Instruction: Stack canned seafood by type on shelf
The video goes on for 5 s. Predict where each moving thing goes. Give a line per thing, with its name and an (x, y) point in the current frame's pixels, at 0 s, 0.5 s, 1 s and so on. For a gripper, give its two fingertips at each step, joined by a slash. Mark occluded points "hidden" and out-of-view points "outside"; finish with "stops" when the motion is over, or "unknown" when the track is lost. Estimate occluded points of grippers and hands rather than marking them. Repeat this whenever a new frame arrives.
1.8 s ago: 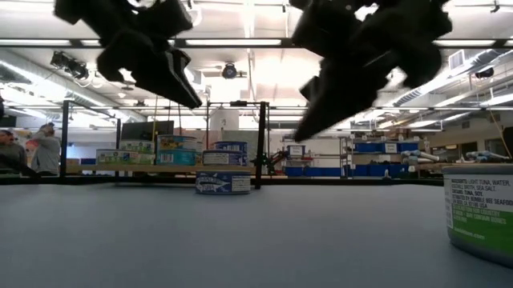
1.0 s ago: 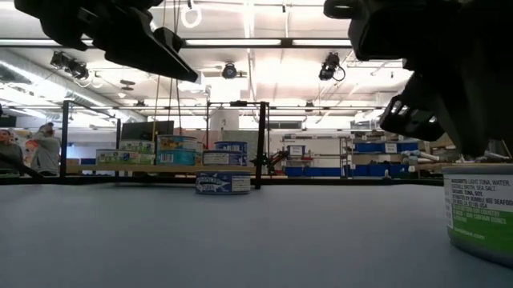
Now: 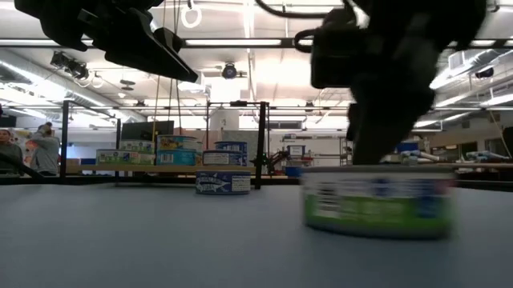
green-label tuna can: (378, 202) (295, 190) (279, 187) (280, 187) (279, 187) (266, 181) (267, 172) (270, 179) (271, 185) stops
robot's left gripper: (195, 78)/(187, 76) (200, 99)/(191, 99) (231, 130)/(221, 139) (260, 158)/(252, 170) (259, 173)/(250, 185) (255, 177)/(255, 177) (265, 150)/(265, 150) (275, 134)/(275, 134) (266, 142)/(266, 142) (257, 164)/(248, 172) (256, 176)/(255, 177)
robot's right gripper: (361, 183)/(361, 183) (294, 174)/(294, 174) (281, 167)/(285, 168) (292, 171)/(296, 172) (295, 171)/(298, 172) (297, 154)/(298, 157) (308, 130)/(302, 122) (295, 173)/(292, 141) (286, 177)/(287, 152) (283, 156)/(284, 136) (286, 154)/(286, 133)

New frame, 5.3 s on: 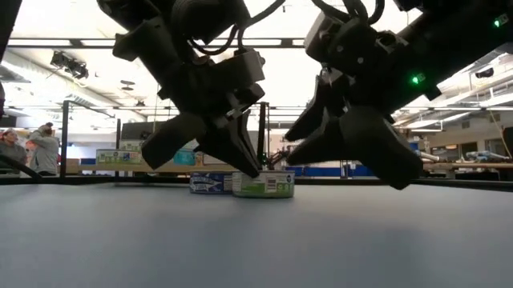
green-label tuna can: (263, 184) (276, 169) (278, 165) (279, 160) (273, 150) (265, 138) (253, 133) (235, 129) (197, 105) (150, 93) (112, 109)
robot's left gripper: (258, 173)/(258, 173) (279, 144)/(279, 144) (287, 138)/(287, 138) (282, 118)/(281, 120) (262, 111)/(250, 128) (262, 110)/(248, 130) (253, 115)/(240, 133) (244, 115)/(234, 128) (201, 93)/(195, 104) (134, 72)/(132, 81) (104, 99)/(103, 109)
robot's right gripper: (290, 161)/(289, 139) (299, 177)/(295, 143) (292, 173)/(291, 149) (290, 163)/(290, 149) (284, 147)/(285, 136) (275, 137)/(277, 126) (270, 127)/(273, 118) (268, 126)/(273, 113) (268, 124)/(275, 110) (267, 130)/(268, 129) (266, 133)/(266, 132)

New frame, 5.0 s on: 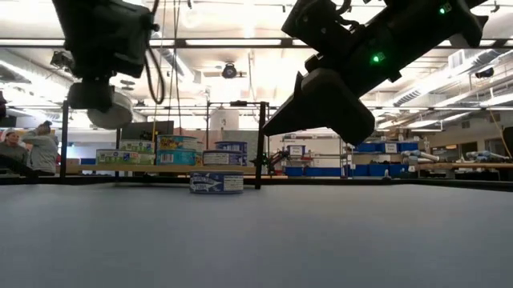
green-label tuna can: (110, 110) (117, 124) (115, 135) (117, 140) stops
dark blue tuna can: (216, 182) (216, 182) (216, 182) (216, 182) (216, 182) (216, 182) (218, 182) (219, 182) (221, 178) (226, 168) (233, 156)
robot's left gripper: (106, 101)/(104, 111) (116, 114)/(116, 123) (112, 129)/(111, 138) (111, 130)/(109, 145) (126, 123)/(124, 133) (174, 112)/(173, 113) (198, 148)/(194, 151) (206, 177)/(198, 187) (211, 175)/(210, 175) (228, 153)/(228, 153) (240, 123)/(240, 123)
robot's right gripper: (266, 133)/(266, 132) (266, 133)/(266, 133) (266, 133)/(266, 133) (266, 133)/(266, 133) (261, 114)/(262, 114) (264, 116)/(264, 116) (271, 125)/(271, 124) (272, 126)/(272, 126) (273, 129)/(272, 128) (271, 166)/(268, 137) (256, 156)/(254, 126)

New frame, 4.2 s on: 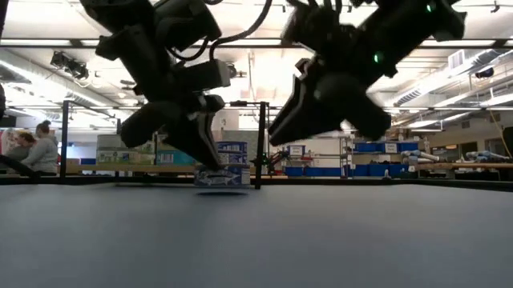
dark blue tuna can: (222, 176) (229, 163) (235, 150) (242, 138) (229, 110) (226, 90) (227, 87) (218, 90) (205, 92) (212, 113) (221, 129)
robot's left gripper: (219, 168)/(219, 168) (233, 144)/(233, 144) (241, 120)/(241, 120) (246, 114)/(245, 112) (221, 55)/(214, 47) (170, 19)/(162, 10) (160, 16)/(152, 8) (158, 9)/(151, 2) (156, 8)/(149, 1) (155, 6)/outside (160, 20)/(156, 13)
robot's right gripper: (274, 143)/(271, 134) (261, 164)/(260, 131) (253, 148)/(252, 120) (249, 141)/(248, 123) (228, 110)/(230, 94) (223, 87)/(226, 75) (226, 89)/(228, 78) (216, 71)/(218, 61) (201, 92)/(202, 82) (210, 114)/(211, 104) (216, 129)/(217, 119)

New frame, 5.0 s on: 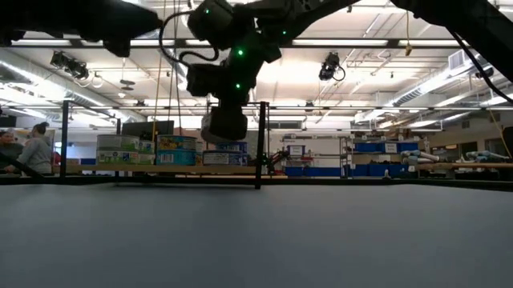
dark blue tuna can: (221, 129) (222, 134) (222, 139) stops
robot's left gripper: (160, 20)/(156, 13) (162, 53)/(162, 52) (159, 66)/(159, 66) (159, 68)/(159, 68) (165, 60)/(165, 60) (180, 47)/(180, 47) (174, 50)/(174, 50) (151, 53)/(151, 53) (151, 61)/(151, 61) (137, 52)/(137, 52) (139, 54)/(139, 54)
robot's right gripper: (216, 129)/(217, 119) (215, 137)/(217, 120) (210, 141)/(214, 124) (201, 125)/(204, 117) (196, 102)/(196, 102) (259, 76)/(259, 76) (317, 79)/(317, 79) (354, 75)/(354, 75) (378, 79)/(378, 79) (386, 77)/(386, 77) (390, 74)/(390, 74)

